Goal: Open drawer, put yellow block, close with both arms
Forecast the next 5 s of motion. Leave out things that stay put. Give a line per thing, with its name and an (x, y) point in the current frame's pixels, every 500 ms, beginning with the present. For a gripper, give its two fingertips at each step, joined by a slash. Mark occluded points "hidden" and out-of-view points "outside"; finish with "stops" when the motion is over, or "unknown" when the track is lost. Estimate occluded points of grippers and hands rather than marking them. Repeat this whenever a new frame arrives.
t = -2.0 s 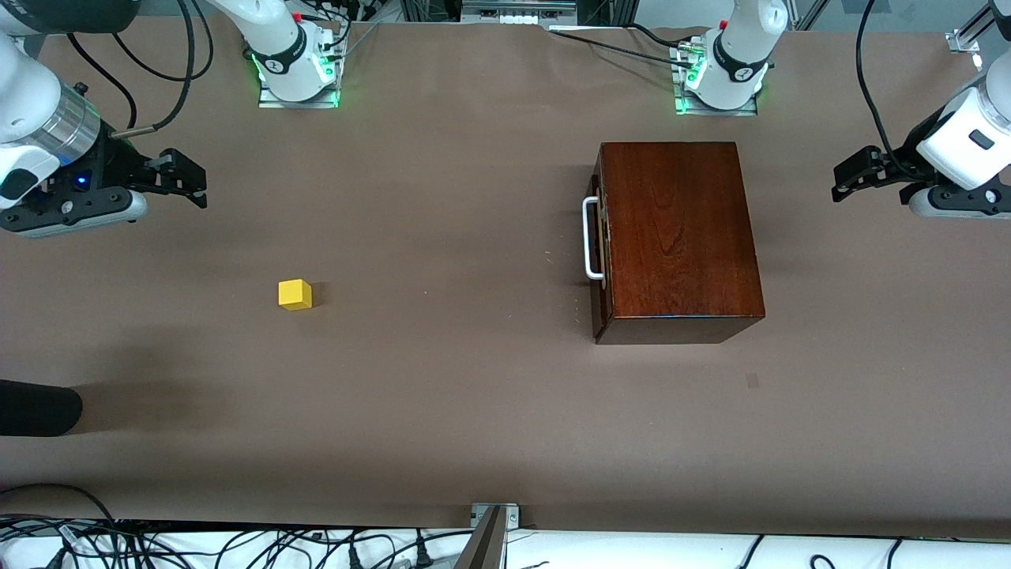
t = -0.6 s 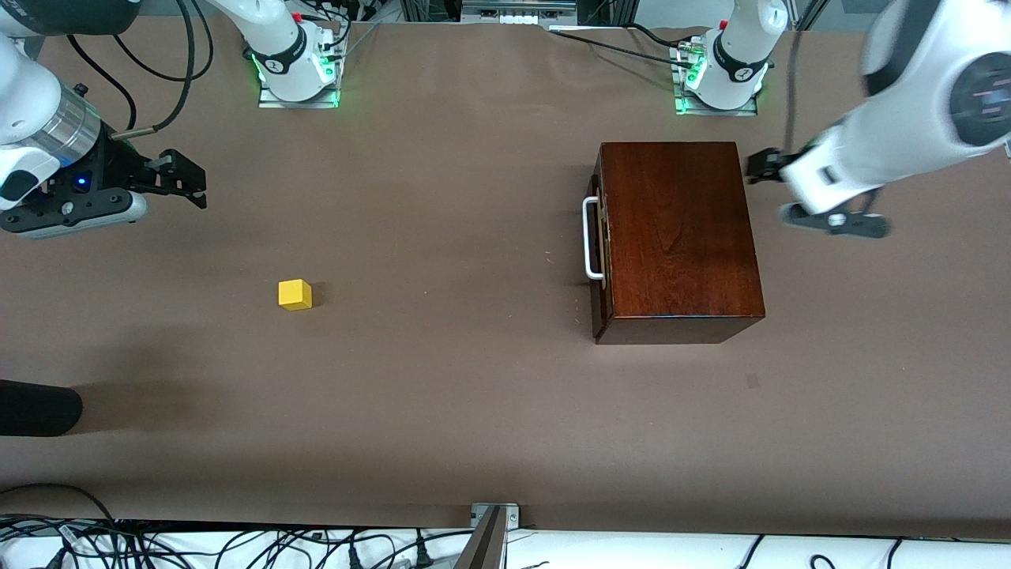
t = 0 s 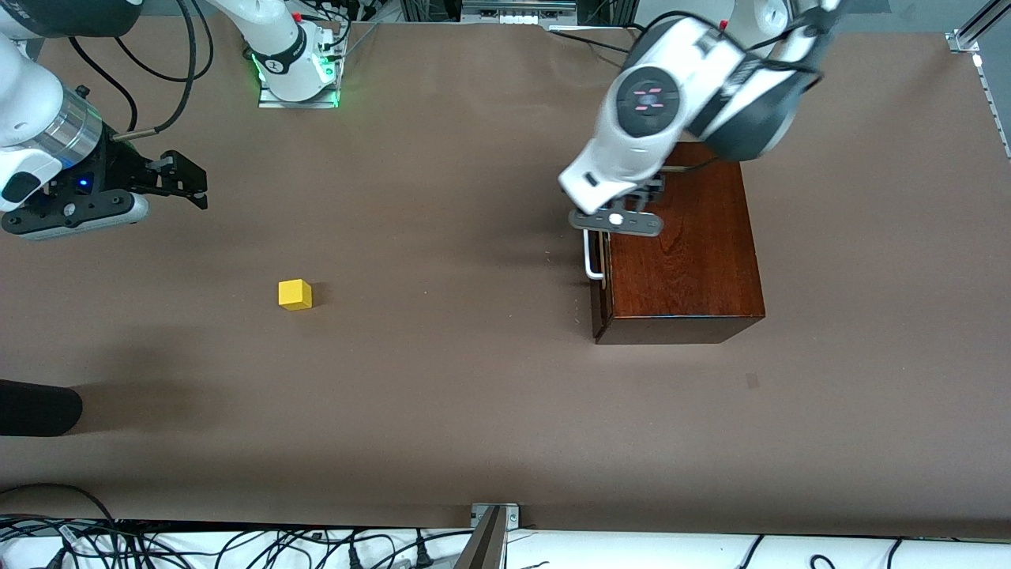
wooden drawer with white handle: (662, 240) (662, 240) (662, 240) (658, 240) (651, 240) (639, 240) (620, 240) (610, 240) stops
robot's left gripper: (583, 193)/(634, 198) (555, 203)/(601, 206) (547, 228)/(591, 229) (545, 229)/(588, 229) (533, 231)/(576, 231) (520, 228)/(563, 229) (499, 227)/(542, 228) (491, 226)/(534, 227) (482, 225)/(527, 227) (532, 209)/(584, 206) (690, 218)/(754, 218)
robot's right gripper: (137, 217)/(202, 204) (137, 217)/(202, 204) (133, 224)/(198, 212) (131, 230)/(197, 218) (131, 230)/(197, 218) (131, 230)/(196, 218) (131, 230)/(197, 218) (133, 238)/(199, 225) (140, 234)/(204, 221) (181, 252)/(237, 240) (228, 280)/(277, 270)

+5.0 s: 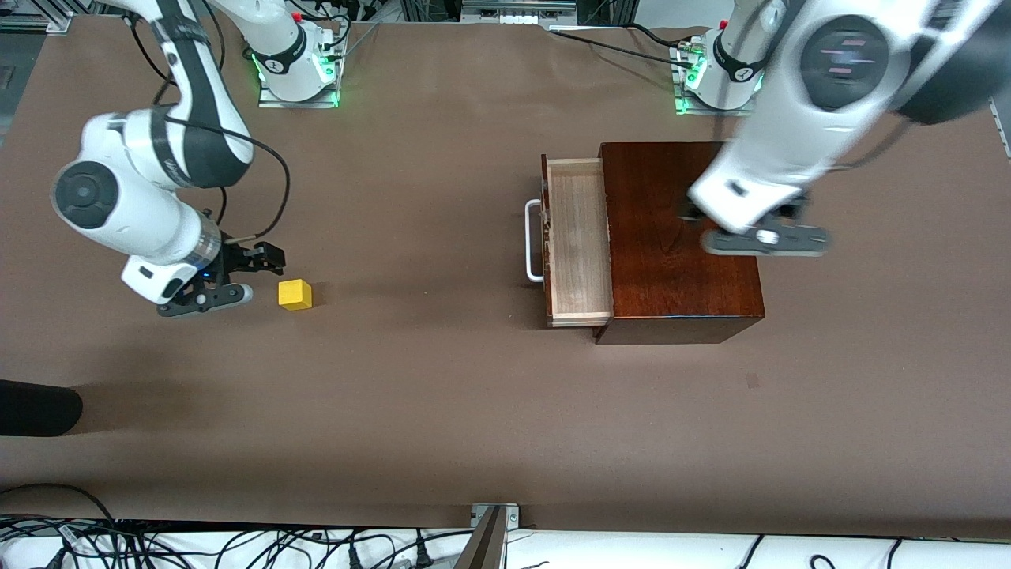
yellow block: (294, 294) (294, 294) (294, 294) (297, 294) (305, 294) (313, 294) (418, 237) (513, 191) (564, 196) (579, 202) (571, 215)
robot's left gripper: (696, 219)/(760, 219) (790, 215)/(857, 222) (854, 225)/(922, 233) (851, 207)/(917, 212) (841, 208)/(906, 214) (835, 207)/(900, 214) stops
robot's right gripper: (230, 281)/(278, 271) (257, 284)/(300, 276) (271, 289)/(311, 282) (281, 291)/(307, 287) (272, 304)/(296, 298) (293, 292)/(318, 280) (391, 241)/(412, 217) (500, 202)/(511, 176) (569, 205)/(573, 181) (572, 213)/(571, 190) (564, 225)/(561, 202)

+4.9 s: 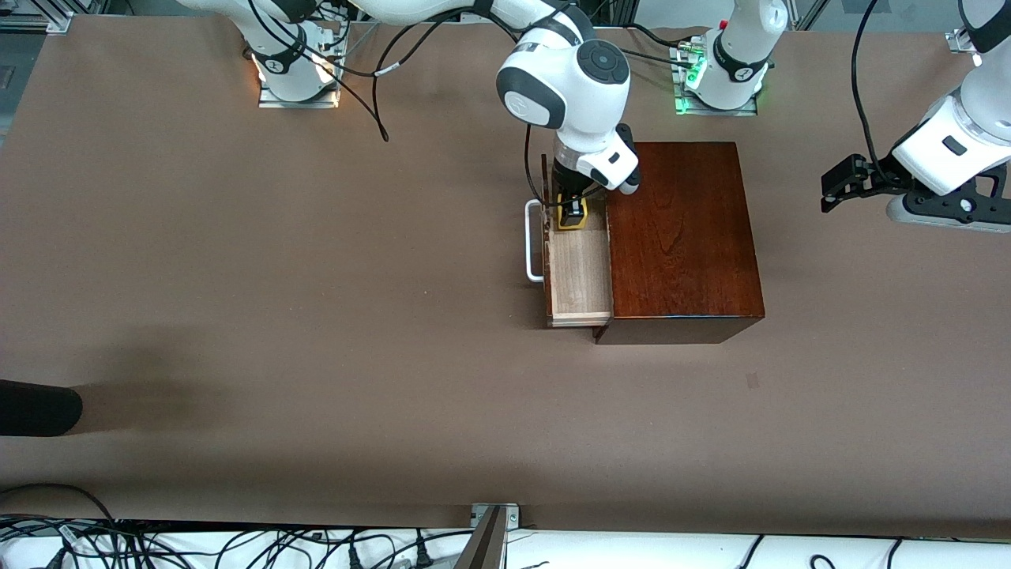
robot's left gripper: (827, 205)/(891, 213) (828, 206)/(893, 213) (828, 206)/(893, 213) (829, 206)/(894, 213) (828, 205)/(893, 212) (776, 180)/(837, 194) (627, 143)/(673, 174) (526, 155)/(560, 195) (488, 160)/(498, 204) (506, 204)/(510, 245) (525, 217)/(525, 258)
robot's right gripper: (565, 223)/(562, 200) (561, 233)/(557, 211) (562, 236)/(557, 211) (574, 236)/(568, 197) (538, 249)/(547, 207) (391, 302)/(432, 253) (214, 251)/(279, 215) (130, 222)/(193, 198) (125, 214)/(186, 193) (117, 203)/(181, 187) (116, 197)/(181, 182)

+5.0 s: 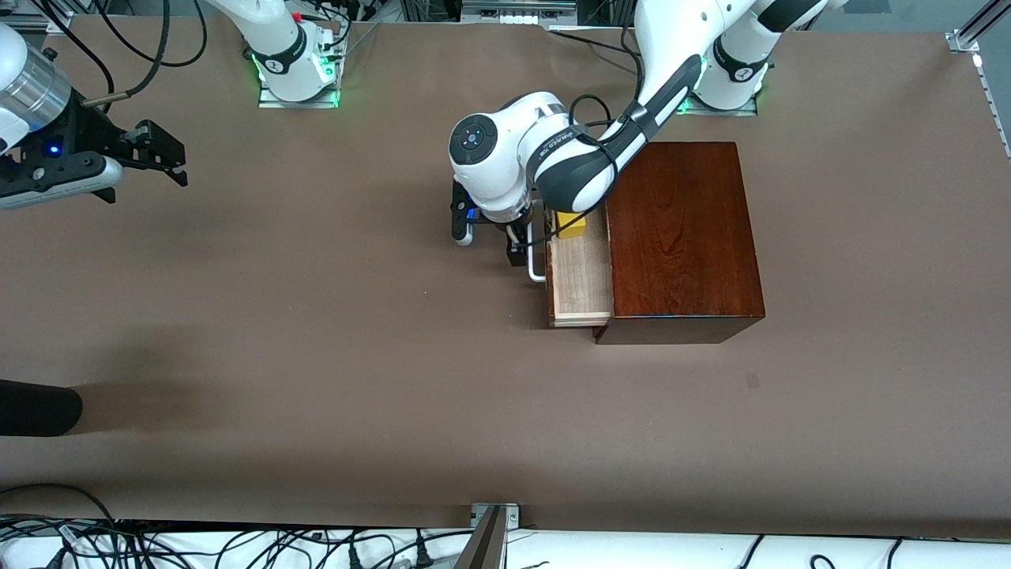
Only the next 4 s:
yellow block: (570, 220) (602, 220) hidden hidden hidden hidden hidden hidden hidden
wooden drawer with white handle: (607, 240) (640, 240) (659, 240) stops
robot's left gripper: (525, 217)/(526, 258) (557, 215)/(559, 258) (576, 214)/(580, 257) (582, 213)/(587, 257) (579, 201)/(592, 247) (700, 223)/(743, 268) (816, 235)/(885, 265) (874, 214)/(946, 224) (861, 212)/(928, 216)

